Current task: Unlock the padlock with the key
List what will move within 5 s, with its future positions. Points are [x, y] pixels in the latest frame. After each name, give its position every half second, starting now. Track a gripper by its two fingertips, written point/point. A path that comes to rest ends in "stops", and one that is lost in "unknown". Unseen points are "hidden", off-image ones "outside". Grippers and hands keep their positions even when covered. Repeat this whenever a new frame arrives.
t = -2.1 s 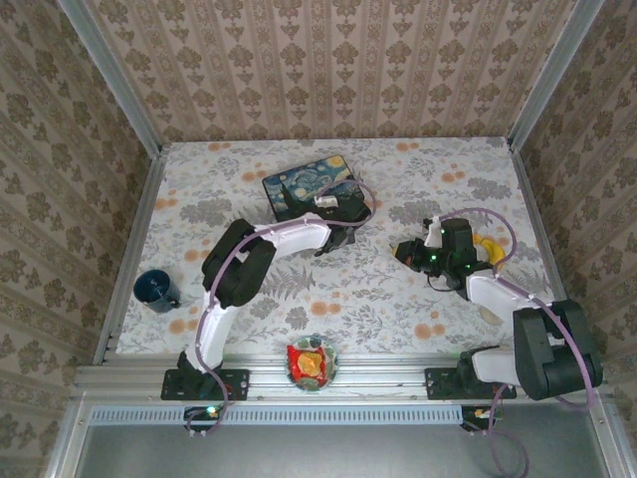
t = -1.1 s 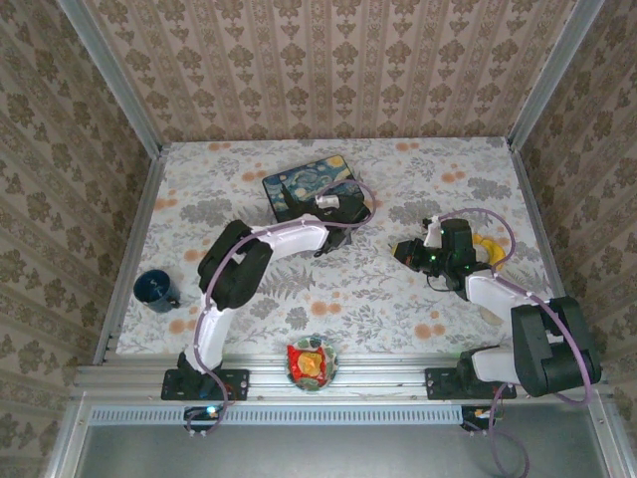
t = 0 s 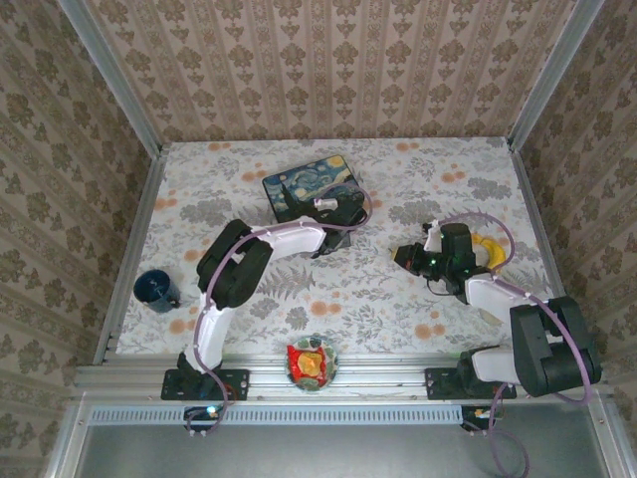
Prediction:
Starry Night tin box: [314, 192] [324, 203] [331, 209] [332, 208] [333, 208] [333, 208] [333, 207] [334, 207] [333, 206] [330, 204] [329, 203]
small metal key: [392, 251] [383, 263] [377, 270] [373, 269] [372, 266] [371, 264] [369, 262] [369, 260] [368, 257] [367, 253] [367, 250]
robot's left gripper: [325, 237]/[333, 236] [346, 249]/[354, 246] [355, 254]/[363, 251] [358, 253]/[366, 249] [361, 252]/[368, 248] [362, 252]/[369, 247] [362, 252]/[369, 247] [363, 251]/[370, 247] [365, 250]/[371, 246] [363, 246]/[370, 241] [364, 244]/[370, 239]
robot's right gripper: [394, 255]/[394, 255] [384, 269]/[384, 270] [376, 273]/[377, 273] [374, 270]/[374, 270] [371, 269]/[371, 270] [371, 264]/[371, 264] [372, 263]/[372, 263] [371, 260]/[371, 261] [369, 257]/[370, 257] [367, 251]/[368, 251] [367, 249]/[371, 250]

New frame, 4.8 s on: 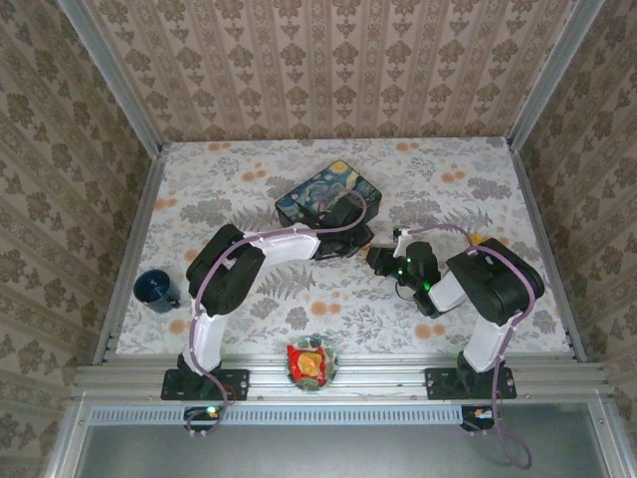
robot's left gripper: [364, 244]/[370, 239] [366, 244]/[372, 239] [368, 244]/[374, 238] [368, 243]/[374, 238] [369, 243]/[374, 238] [367, 243]/[373, 237] [368, 249]/[384, 235] [362, 245]/[373, 236] [357, 243]/[368, 234] stops
robot's right gripper: [367, 249]/[370, 249] [368, 250]/[375, 251] [373, 246]/[382, 247] [379, 258]/[385, 259] [374, 249]/[380, 250] [374, 248]/[374, 248] [373, 247]/[373, 248] stops

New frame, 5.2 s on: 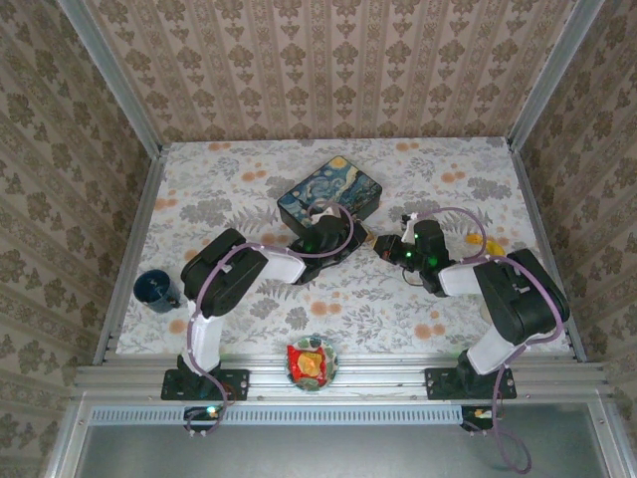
small metal key: [373, 240] [372, 240] [370, 248] [369, 253] hidden hidden hidden hidden [368, 244] [374, 235] [377, 231]
robot's left gripper: [363, 232]/[365, 231] [363, 232]/[365, 231] [362, 238]/[362, 237] [363, 243]/[363, 243] [364, 243]/[364, 243] [363, 243]/[363, 242] [362, 240]/[362, 240] [361, 239]/[363, 238] [361, 237]/[362, 236] [358, 258]/[378, 237] [314, 203]/[347, 194]
robot's right gripper: [373, 242]/[374, 243] [372, 241]/[375, 243] [380, 246]/[386, 246] [371, 260]/[380, 256] [366, 258]/[375, 254] [368, 255]/[373, 252] [370, 251]/[370, 251] [368, 248]/[368, 248] [369, 245]/[369, 245] [375, 231]/[375, 231] [375, 229]/[375, 229]

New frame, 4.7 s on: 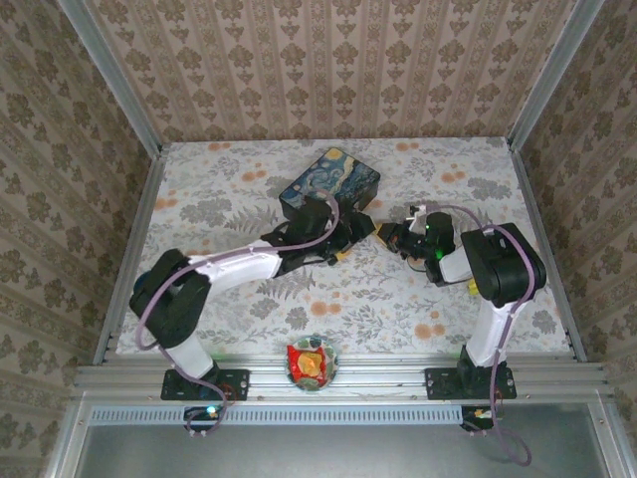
Starry Night tin box: [329, 193] [328, 193] [327, 190] [327, 189] [327, 188] [332, 190] [338, 192] [343, 194] stops
brass padlock: [368, 221] [368, 221] [364, 220] [364, 220] [363, 220] [364, 223] [364, 226] [365, 229] stops
small metal key: [377, 231] [377, 231] hidden hidden hidden hidden hidden hidden [370, 245] hidden hidden
robot's left gripper: [351, 247]/[373, 228] [301, 198]/[336, 196] [297, 216]/[328, 216] [340, 217]/[364, 208] [352, 223]/[365, 216] [355, 217]/[363, 213] [360, 212]/[361, 211] [363, 226]/[364, 226] [364, 232]/[364, 232] stops
robot's right gripper: [375, 229]/[375, 230] [375, 228]/[375, 228] [368, 228]/[368, 229] [365, 229]/[365, 230] [365, 228]/[365, 228] [365, 228]/[365, 228] [365, 227]/[365, 228] [365, 237]/[370, 241] [375, 253]/[384, 254] [367, 251]/[377, 249] [369, 248]/[376, 246]

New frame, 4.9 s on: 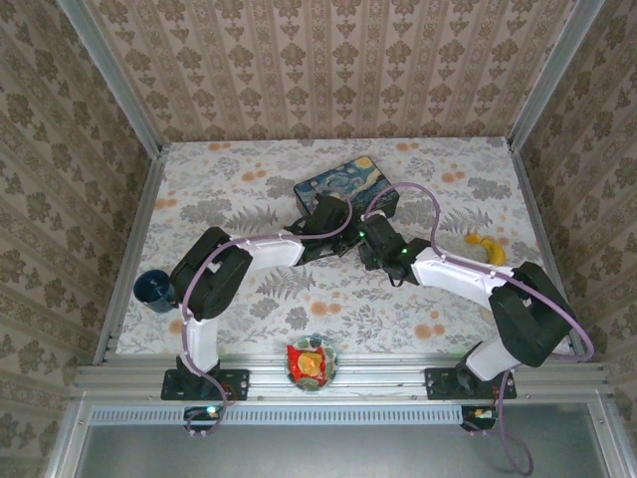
Starry Night tin box: [345, 195] [345, 196] [344, 196] [342, 193] [340, 192] [340, 191] [339, 189] [337, 186] [333, 185] stops
brass padlock: [365, 234] [364, 235] [364, 234] [365, 232] [365, 229] [365, 225] [365, 221] [364, 212] [364, 202] [375, 204] [387, 221]
robot's left gripper: [365, 233]/[365, 233] [364, 237]/[369, 232] [368, 238]/[368, 238] [368, 235]/[368, 235] [363, 236]/[366, 232] [350, 227]/[373, 210] [280, 174]/[312, 168] [285, 186]/[314, 185] [282, 193]/[311, 192] [280, 194]/[309, 193] [278, 193]/[300, 192]
robot's right gripper: [369, 249]/[377, 247] [371, 246]/[372, 246] [374, 246]/[375, 246] [375, 242]/[375, 242] [371, 240]/[372, 240] [379, 231]/[380, 231] [367, 235]/[367, 235] [365, 222]/[365, 222] [361, 204]/[361, 205] [381, 197]/[381, 197] [385, 218]/[385, 219]

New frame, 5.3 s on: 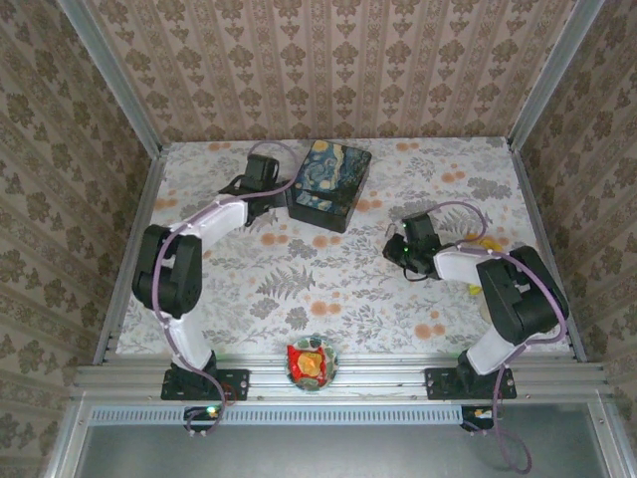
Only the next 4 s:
Starry Night tin box: [329, 185] [329, 185] [329, 185] [330, 188] [330, 201] [330, 208] stops
robot's left gripper: [260, 194]/[288, 191] [255, 211]/[285, 199] [276, 215]/[300, 201] [295, 210]/[317, 197] [286, 196]/[307, 185] [219, 210]/[253, 203] [189, 234]/[225, 232] [194, 224]/[228, 225] [194, 224]/[229, 225]
robot's right gripper: [388, 250]/[392, 252] [384, 204]/[409, 209] [353, 143]/[376, 141] [351, 156]/[366, 155] [359, 206]/[376, 206] [404, 217]/[437, 220] [434, 230]/[471, 232] [428, 227]/[462, 228] [426, 220]/[460, 220]

